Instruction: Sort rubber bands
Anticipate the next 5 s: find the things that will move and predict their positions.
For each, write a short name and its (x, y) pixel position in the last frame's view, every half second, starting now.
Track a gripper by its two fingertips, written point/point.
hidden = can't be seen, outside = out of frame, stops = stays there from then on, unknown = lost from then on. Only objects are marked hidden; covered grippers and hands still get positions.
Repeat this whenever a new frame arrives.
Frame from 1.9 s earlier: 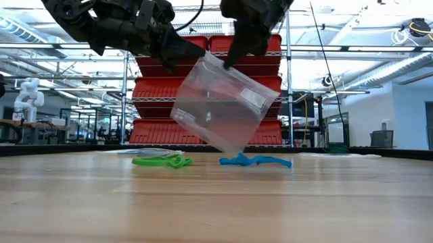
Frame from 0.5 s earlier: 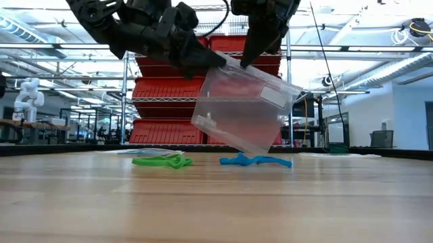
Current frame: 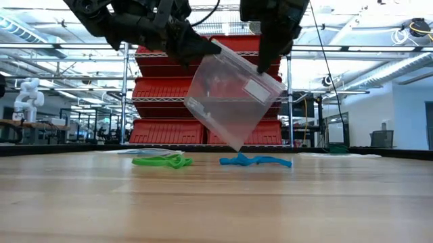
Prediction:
clear zip bag: (233, 95) (220, 98) (222, 98) (221, 97) (218, 95) (218, 97) (204, 95) (198, 96) (202, 100) stops
robot's left gripper: (220, 51)/(220, 51) (212, 54)/(212, 54) (212, 54)/(212, 54) (212, 53)/(212, 53) (213, 52)/(213, 52) (212, 57)/(212, 57) (212, 56)/(212, 56) (210, 58)/(210, 58) (202, 59)/(202, 59) (201, 62)/(201, 62) (191, 62)/(191, 62)
robot's right gripper: (262, 73)/(262, 73) (282, 70)/(282, 72) (238, 46)/(238, 46) (232, 61)/(232, 61) (229, 66)/(229, 66) (221, 61)/(222, 63) (219, 86)/(223, 88) (210, 79)/(211, 79) (204, 76)/(204, 76) (207, 62)/(215, 72) (263, 55)/(266, 68)

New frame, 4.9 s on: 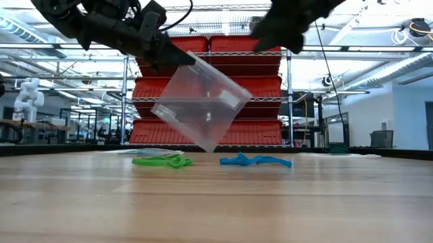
clear zip bag: (202, 101) (197, 101) (193, 101) (193, 101) (198, 95) (201, 89) (197, 88) (195, 87) (203, 87) stops
blue rubber band: (269, 161) (269, 161) (273, 156) (293, 130) (263, 81) (227, 39) (219, 49) (215, 54) (226, 43) (221, 47) (218, 49)
robot's left gripper: (194, 62)/(194, 62) (188, 61)/(188, 61) (187, 62)/(187, 62) (187, 62)/(187, 62) (189, 58)/(189, 58) (192, 48)/(192, 48) stops
robot's right gripper: (248, 39)/(252, 52) (270, 132)/(280, 139) (272, 167)/(281, 169) (287, 138)/(287, 138) (245, 38)/(245, 38) (223, 36)/(223, 36) (214, 49)/(214, 49) (210, 51)/(210, 51) (223, 34)/(223, 34) (220, 42)/(220, 42) (214, 43)/(214, 43)

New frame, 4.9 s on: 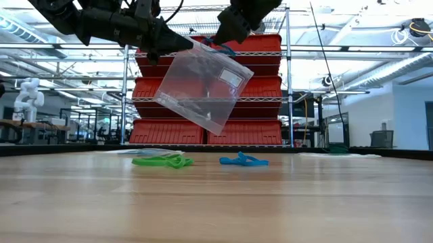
clear zip bag: (204, 85) (198, 84) (197, 84) (200, 85) (203, 87) (203, 88) (200, 90) (198, 92) stops
blue rubber band: (219, 47) (214, 56) (213, 59) (215, 59) (218, 59) (217, 62) (215, 67) (214, 71) (213, 73) stops
blue rubber band: (246, 160) (246, 160) (246, 160) (246, 160) (246, 160) (246, 160) (246, 160) (246, 160) (244, 147) (229, 87) (219, 48)
robot's left gripper: (192, 46)/(192, 46) (192, 44)/(192, 44) (191, 45)/(191, 45) (192, 44)/(192, 44) (191, 44)/(191, 44) (191, 44)/(191, 44) (191, 50)/(191, 50) (190, 51)/(190, 51) stops
robot's right gripper: (214, 42)/(214, 42) (207, 52)/(207, 52) (206, 44)/(206, 44) (206, 49)/(206, 49) (210, 52)/(213, 57) (226, 43)/(227, 47) (256, 104)/(256, 106) (252, 148)/(251, 147) (244, 151)/(244, 151) (217, 64)/(217, 64) (221, 38)/(221, 38)

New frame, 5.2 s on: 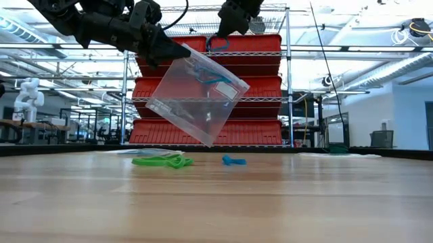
blue rubber band: (213, 76) (220, 90) (219, 97) (216, 100) (212, 104) (203, 115) (195, 124) stops
blue rubber band: (217, 43) (218, 49) (216, 49) (213, 63) (210, 77) (199, 104) (191, 125) stops
blue rubber band: (234, 161) (234, 161) (234, 161) (234, 161) (234, 161) (234, 161) (234, 161) (235, 160) (236, 145) (219, 75) (217, 61)
robot's right gripper: (219, 36)/(219, 36) (215, 40)/(215, 40) (214, 42)/(214, 42) (206, 54)/(206, 54) (201, 64)/(201, 64) (210, 42)/(214, 42) (238, 99)/(240, 104) (230, 159)/(237, 159) (234, 140)/(234, 140) (214, 56)/(214, 56) (218, 58)/(218, 58)

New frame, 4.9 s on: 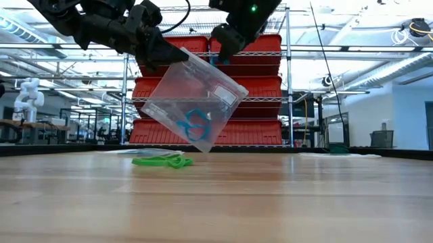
clear zip bag: (194, 100) (196, 99) (195, 100) (194, 101) (194, 101) (191, 101) (193, 101) (217, 110) (215, 127) (202, 139) (197, 150)
clear zip bag: (339, 155) (339, 155) (339, 155) (339, 155) (339, 155) (339, 155) (339, 155) (339, 155) (339, 155) (339, 155) (321, 150)
blue rubber band: (195, 126) (196, 124) (193, 126) (192, 127) (192, 127) (189, 127) (195, 127) (222, 138) (222, 148) (219, 150) (217, 152)
blue rubber band: (191, 127) (192, 126) (190, 127) (188, 128) (188, 128) (186, 127) (191, 128) (218, 139) (219, 149) (217, 151) (215, 153)
blue rubber band: (218, 61) (215, 63) (215, 62) (218, 64) (220, 72) (205, 76) (201, 103) (227, 127) (226, 142) (223, 147) (223, 151)
robot's left gripper: (187, 58)/(187, 58) (188, 57)/(188, 57) (188, 59)/(188, 59) (187, 60)/(187, 60) (187, 61)/(187, 61) (188, 58)/(188, 58) (187, 60)/(187, 60) (208, 68)/(208, 68) (208, 107)/(209, 106) (209, 99)/(212, 95) (208, 83)/(209, 80)
robot's right gripper: (219, 59)/(219, 59) (214, 62)/(214, 62) (213, 60)/(213, 60) (218, 62)/(218, 62) (221, 65)/(221, 65) (199, 69)/(199, 69) (214, 52)/(218, 55) (280, 69)/(281, 70) (313, 144)/(315, 139) (308, 157)/(309, 153) (295, 147)/(295, 147)

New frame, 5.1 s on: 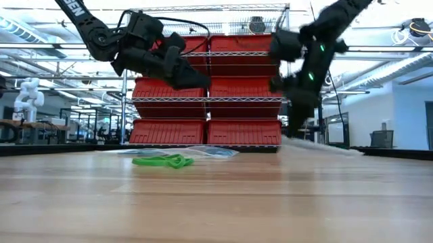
clear zip bag: (317, 148) (263, 118) (245, 116) (237, 145) (232, 155) (231, 152) (229, 149) (230, 152) (231, 156) (231, 157) (271, 159)
robot's left gripper: (209, 84)/(210, 81) (225, 67)/(224, 63) (229, 63)/(228, 59) (226, 73)/(226, 71) (213, 80)/(213, 80) (206, 82)/(206, 82) (207, 81)/(207, 81) (210, 63)/(208, 61) (204, 81)/(200, 79) (195, 85)/(195, 85) (187, 72)/(187, 72)
robot's right gripper: (288, 138)/(288, 138) (247, 75)/(247, 75) (239, 64)/(239, 64) (237, 62)/(237, 63) (285, 138)/(284, 138) (284, 154)/(278, 148) (269, 157)/(269, 157) (260, 87)/(260, 87) (264, 118)/(263, 119) (240, 162)/(240, 158) (281, 163)/(281, 162)

